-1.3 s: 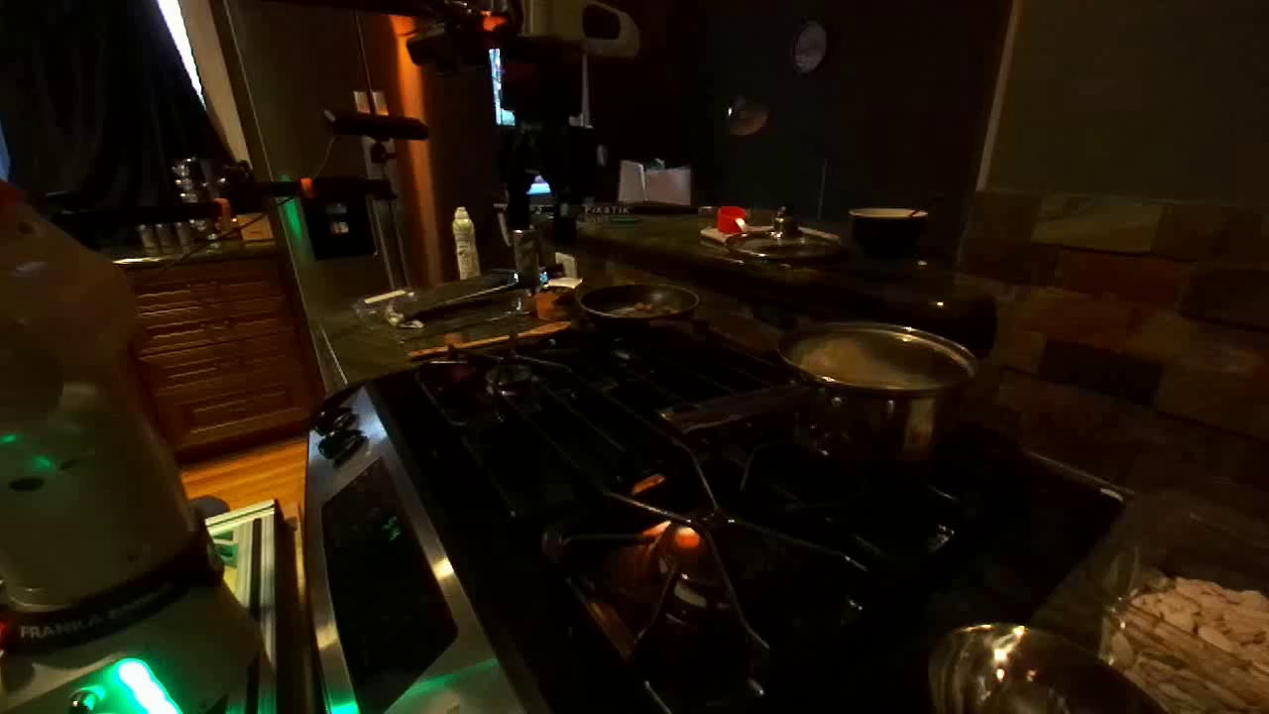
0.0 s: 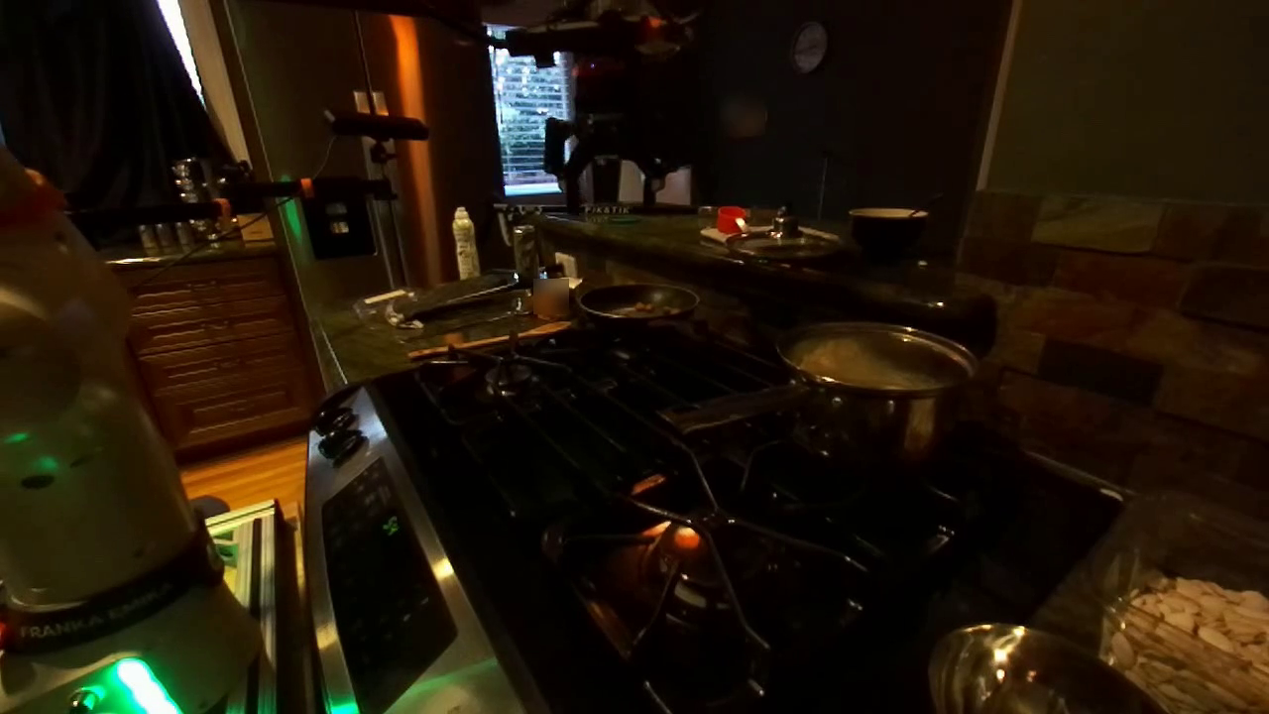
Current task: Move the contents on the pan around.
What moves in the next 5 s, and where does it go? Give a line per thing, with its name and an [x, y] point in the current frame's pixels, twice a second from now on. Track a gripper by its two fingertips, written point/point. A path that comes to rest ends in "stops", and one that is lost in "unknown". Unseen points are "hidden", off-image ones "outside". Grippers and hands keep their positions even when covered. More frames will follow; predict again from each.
gripper: [647, 215]/[577, 215] [710, 257]/[639, 260] [714, 268]/[645, 271] [699, 288]/[637, 290] [714, 311]/[656, 317] [711, 333]/[669, 338] [701, 341]/[680, 344] [695, 314]/[672, 316] [672, 279]/[647, 279] [663, 273]/[638, 273] [666, 293]/[642, 291]

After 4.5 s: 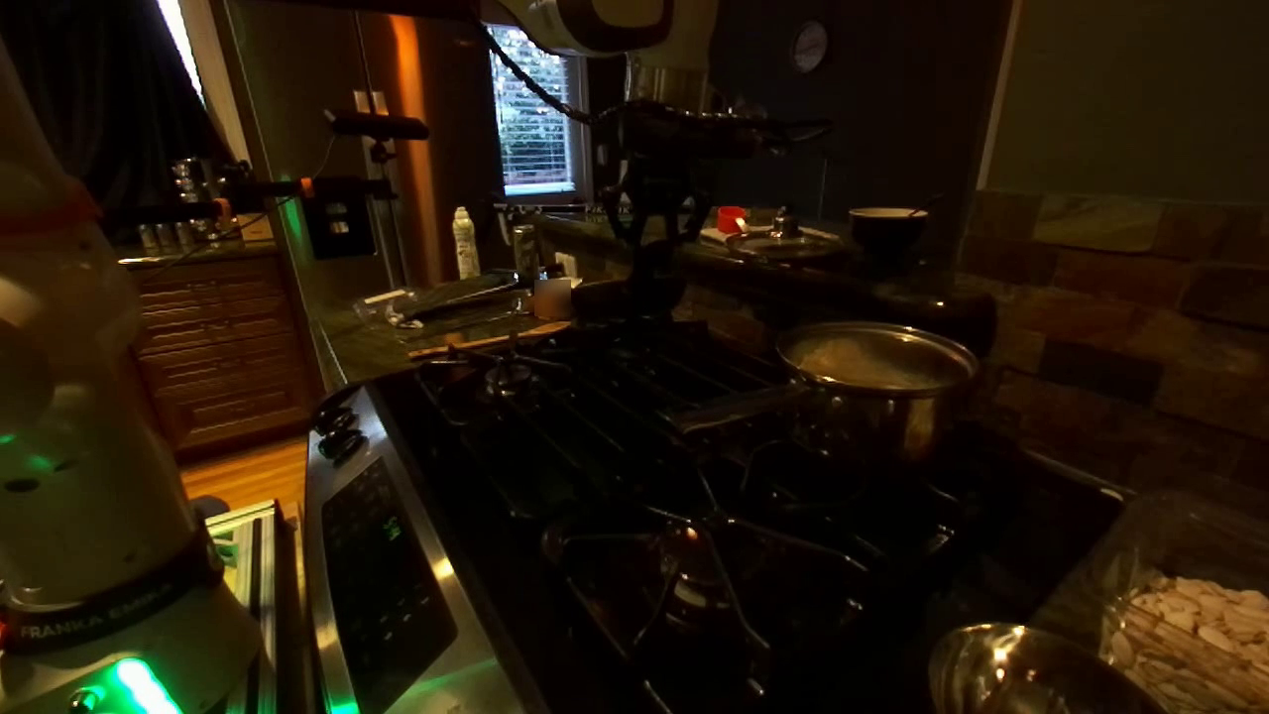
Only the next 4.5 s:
gripper: [663, 273]/[638, 272] [666, 290]/[641, 288] [674, 353]/[650, 349] [671, 379]/[649, 374] [673, 379]/[651, 375] [674, 377]/[651, 373] [683, 350]/[660, 349] [682, 324]/[659, 325] [675, 341]/[651, 341] [687, 314]/[635, 314]

